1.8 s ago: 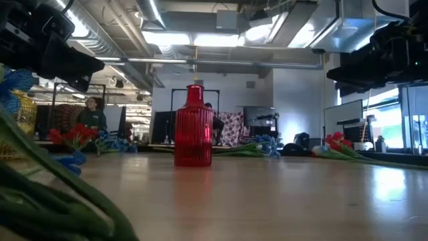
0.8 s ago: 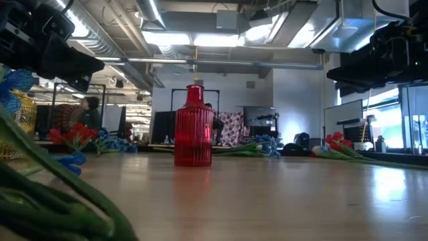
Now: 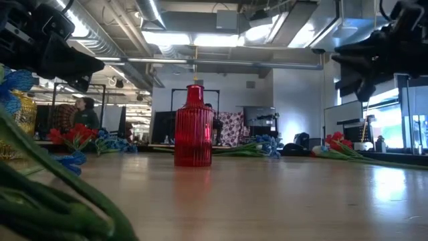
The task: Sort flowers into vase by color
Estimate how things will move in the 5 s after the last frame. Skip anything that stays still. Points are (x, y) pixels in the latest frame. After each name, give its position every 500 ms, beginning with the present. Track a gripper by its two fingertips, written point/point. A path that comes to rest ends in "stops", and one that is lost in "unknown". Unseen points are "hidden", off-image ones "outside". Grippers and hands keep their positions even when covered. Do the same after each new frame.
pale tulip with green leaves: hidden hidden hidden hidden hidden hidden (380, 96) hidden hidden hidden (199, 6)
left gripper: (104, 64)/(103, 68) (104, 64)/(103, 68) (105, 64)/(104, 68) (106, 64)/(104, 68) (109, 26)/(107, 30) outside outside outside outside outside outside
right gripper: (334, 50)/(331, 58) (322, 83)/(324, 88) (365, 110)/(371, 114) (409, 137)/(418, 139) (422, 147)/(427, 149) (370, 115)/(376, 116) (331, 90)/(338, 90) outside outside outside outside

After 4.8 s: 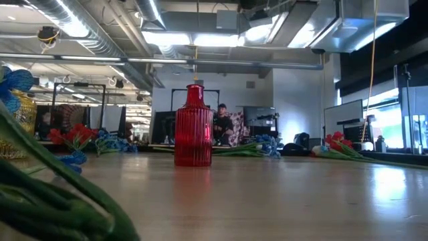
pale tulip with green leaves: (198, 5) (201, 8) hidden (171, 20) (180, 37) (181, 40) (178, 39) (177, 37) stops
white and blue tulip: (345, 155) (345, 155) (345, 155) (345, 155) (345, 155) (345, 155) (345, 155) (345, 155) (344, 155) (341, 153) (337, 151)
red flower sprig: (348, 147) (348, 147) (348, 147) (348, 147) (348, 147) (348, 147) (348, 147) (348, 147) (347, 147) (341, 147) (335, 146)
left gripper: outside outside outside (173, 2)/(177, 2) (171, 1)/(176, 0) (168, 1)/(175, 0) (164, 3)/(174, 1) (161, 7)/(172, 5) (161, 24)/(169, 19) (150, 28)/(157, 23) (140, 32)/(145, 27)
right gripper: outside outside outside outside outside outside outside (305, 78)/(320, 81) (317, 124)/(330, 124) (318, 133)/(327, 133) (320, 142)/(325, 142)

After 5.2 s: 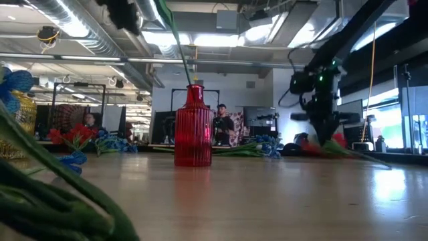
white and blue tulip: (336, 150) (293, 105) (273, 77) (337, 119) (371, 158) (371, 160) (368, 161) (365, 161) (364, 161) (372, 162) (374, 163)
red flower sprig: (333, 146) (294, 117) (272, 104) (318, 145) (351, 151) (351, 151) (348, 152) (345, 152) (344, 152) (354, 151) (356, 151)
left gripper: (136, 33)/(140, 28) (145, 32)/(149, 28) (152, 29)/(157, 27) (148, 26)/(153, 23) (138, 25)/(142, 21) outside outside outside outside outside outside
right gripper: (320, 146)/(324, 146) (280, 96)/(283, 98) (261, 67)/(264, 69) (330, 118)/(336, 119) (396, 143)/(410, 147) (424, 152)/(427, 150) (424, 157)/(427, 155) (424, 161)/(427, 160) (420, 163)/(427, 163) outside outside

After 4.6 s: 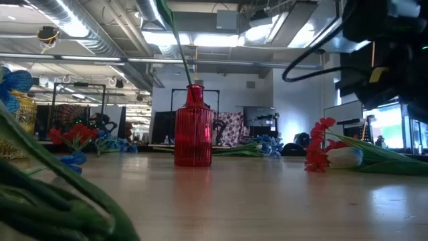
white and blue tulip: (374, 163) (374, 163) (372, 149) hidden hidden hidden (211, 29) (220, 36) (223, 37) stops
white and blue tulip: (229, 149) (229, 149) (229, 149) (229, 149) (229, 149) (229, 149) (229, 149) (229, 149) (229, 149) (229, 149) (223, 128)
blue flower sprig: (253, 148) (253, 148) (253, 148) (253, 148) (253, 148) (253, 148) (253, 148) (253, 148) (253, 148) (253, 148) (238, 146)
left gripper: outside outside outside outside outside outside outside (144, 65)/(152, 61) (154, 125)/(163, 121) (160, 151)/(165, 149) (160, 120)/(165, 118)
right gripper: outside outside (423, 136)/(427, 136) outside outside outside (213, 8)/(218, 11) outside outside outside outside

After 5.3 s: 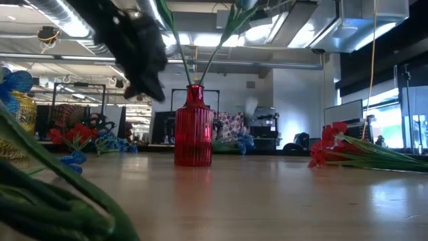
white and blue tulip: (219, 115) (164, 5) (157, 5) (157, 5) hidden hidden hidden (211, 13) (220, 13) hidden (204, 42)
blue flower sprig: (229, 145) (233, 145) (242, 148) stops
left gripper: (160, 102)/(165, 100) (155, 7)/(160, 5) outside outside outside outside outside outside outside outside outside

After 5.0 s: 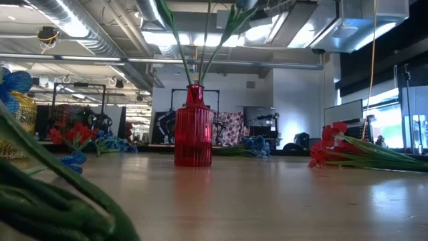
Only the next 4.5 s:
white and blue tulip: (204, 42) (202, 42) (209, 38) (219, 33) stops
red flower sprig: (74, 138) (74, 138) (74, 138) (74, 138) (74, 138) (74, 138) (74, 138) (74, 138) (83, 133) (112, 102)
left gripper: outside outside outside outside (120, 77)/(131, 73) (102, 100)/(115, 99) (83, 128)/(100, 127) (70, 149)/(86, 148) (81, 143)/(87, 142) (105, 111)/(110, 109)

